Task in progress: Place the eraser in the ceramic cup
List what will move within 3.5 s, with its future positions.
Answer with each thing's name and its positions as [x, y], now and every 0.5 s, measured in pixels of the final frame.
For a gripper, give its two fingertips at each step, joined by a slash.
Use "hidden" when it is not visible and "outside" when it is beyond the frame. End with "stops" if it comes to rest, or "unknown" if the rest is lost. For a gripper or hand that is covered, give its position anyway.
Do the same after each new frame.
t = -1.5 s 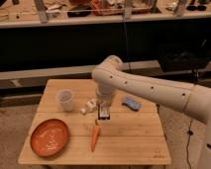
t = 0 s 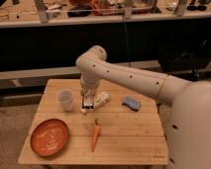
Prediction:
black and white eraser: [88, 101] [81, 98] [75, 95] [69, 93] [65, 93] [63, 94] [61, 94] [61, 95]
robot's right gripper: [89, 97]/[87, 97] [82, 93]/[81, 93] [76, 91]/[75, 91] [69, 90]/[67, 90] [66, 90]/[64, 91] [65, 91]/[61, 91] [67, 91]/[56, 92] [71, 90]/[49, 92]

